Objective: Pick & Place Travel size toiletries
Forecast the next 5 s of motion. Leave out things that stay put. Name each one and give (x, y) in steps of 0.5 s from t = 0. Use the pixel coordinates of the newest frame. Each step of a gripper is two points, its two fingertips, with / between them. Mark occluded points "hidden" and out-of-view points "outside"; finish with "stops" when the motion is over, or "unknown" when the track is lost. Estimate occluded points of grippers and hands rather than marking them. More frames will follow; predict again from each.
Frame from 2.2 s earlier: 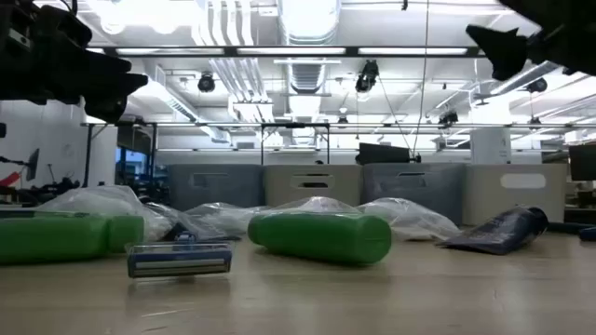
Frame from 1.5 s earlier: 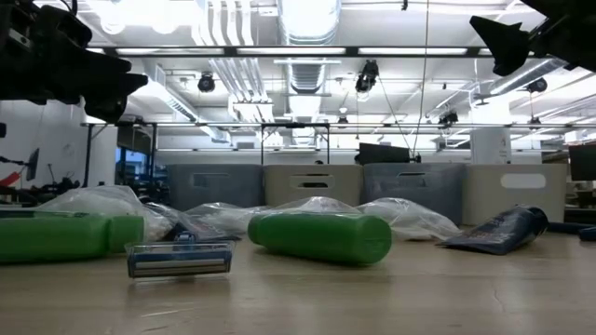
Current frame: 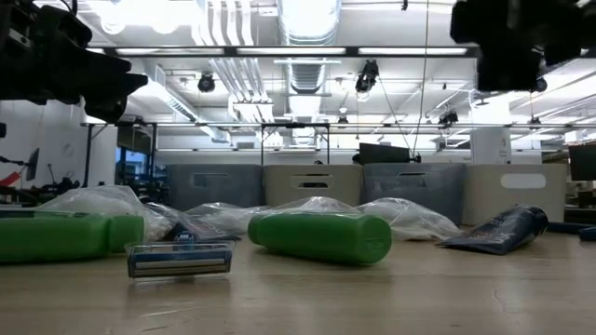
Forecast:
robot's right gripper: outside/(482, 27) outside/(582, 53) (573, 7)/outside (584, 139)/outside (558, 219)/(591, 216) (566, 234)/(583, 231) (539, 197)/(562, 200) outside (517, 123)/(528, 126) (478, 160)/(479, 160) (457, 194)/(457, 194)

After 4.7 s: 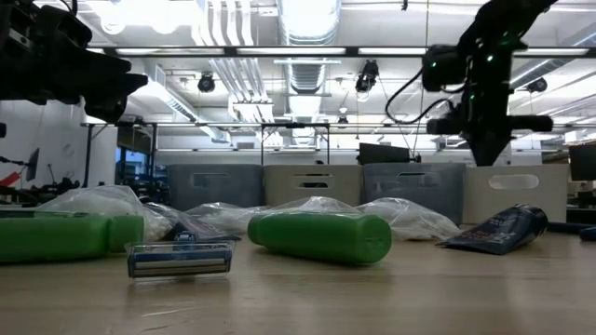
beige plastic bin: (515, 195) (507, 196) stops
dark blue razor: (593, 234) (593, 234) (593, 234) (593, 234) (593, 234) (593, 234) (593, 234) hidden (564, 74) (505, 91) (479, 154)
robot's right gripper: (481, 176)/(481, 176) (457, 200)/(457, 200) (458, 176)/(458, 176) (522, 117)/(523, 120) outside outside/(568, 207) outside outside (574, 116)/(572, 118) (476, 76)/(478, 77) (471, 164)/(474, 164)

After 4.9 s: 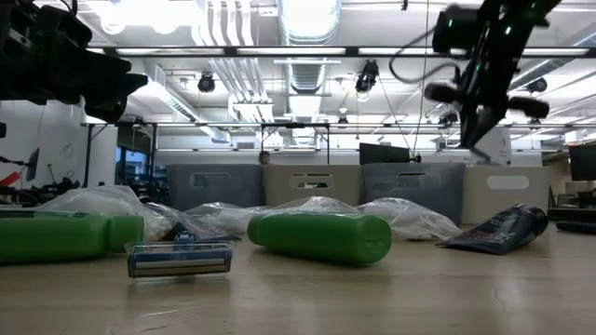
blue razor with clear cap: (589, 228) (589, 228) (589, 228) (589, 228) (589, 228) (587, 228) (571, 199) (528, 142) (488, 136) (473, 159) (469, 154)
robot's right gripper: (464, 150)/(467, 151) (466, 173)/(485, 174) (466, 119)/(495, 127) (540, 135)/(587, 139) (594, 222)/outside outside outside (504, 120)/(506, 121) (473, 152)/(475, 153) (465, 160)/(467, 161) (471, 174)/(473, 175)

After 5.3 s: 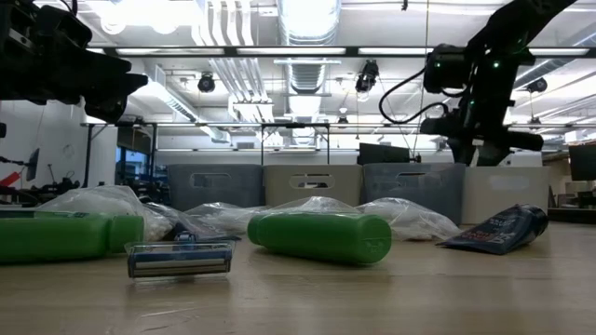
green bottle: (42, 227) (42, 227) (42, 227) (42, 227) (42, 227) (42, 227) (42, 227) (42, 227) (61, 209) (80, 191) (109, 174)
robot's left gripper: (145, 92)/(130, 80) (145, 92)/(130, 80) (148, 39)/(135, 11) (154, 63)/(151, 40) (142, 105)/(152, 89) (62, 157)/(79, 141) outside/(37, 180) outside/(13, 230) outside outside (117, 160)/(136, 147)
robot's right gripper: (460, 183)/(474, 185) (432, 144)/(457, 153) (427, 135)/(453, 146) (430, 136)/(451, 145) (427, 135)/(453, 146) stops

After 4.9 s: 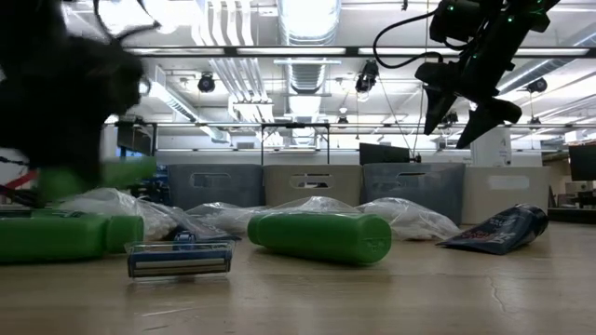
green bottle: (95, 177) (165, 164) (218, 167) hidden hidden hidden hidden hidden hidden hidden hidden
green bottle: (58, 237) (58, 237) (58, 237) (58, 237) (58, 237) (58, 237) (63, 237) (64, 237) (104, 200) (155, 154) (205, 107)
robot's left gripper: (79, 189)/(98, 180) (205, 122)/(219, 110) (215, 172)/(235, 161) (227, 114)/(244, 77) (108, 58)/outside (0, 184)/outside outside (2, 260)/outside outside (142, 61)/(154, 41) (212, 119)/(226, 109)

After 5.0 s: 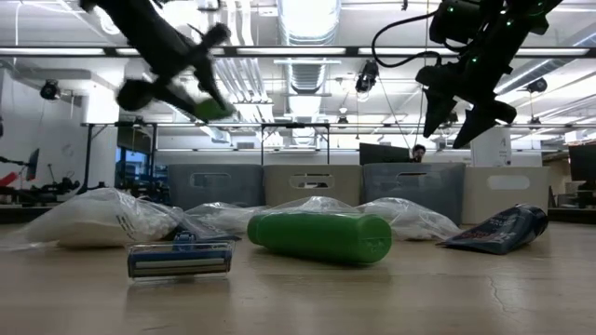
green bottle: (205, 107) (217, 158) hidden hidden hidden hidden hidden hidden hidden hidden hidden
robot's left gripper: (212, 119)/(226, 109) (214, 168)/(236, 158) (219, 145)/(246, 123) (180, 122)/(175, 82) (166, 170)/(145, 153) (136, 155)/(119, 131) (130, 160)/(104, 142) stops
robot's right gripper: (426, 137)/(454, 148) (431, 140)/(459, 151) (431, 140)/(459, 151) (430, 140)/(459, 151) (429, 138)/(458, 152) (447, 119)/(462, 143) (531, 110)/(498, 144) (569, 179)/(493, 185) (563, 226)/(498, 221) (550, 241)/(508, 236) (549, 240)/(494, 233)

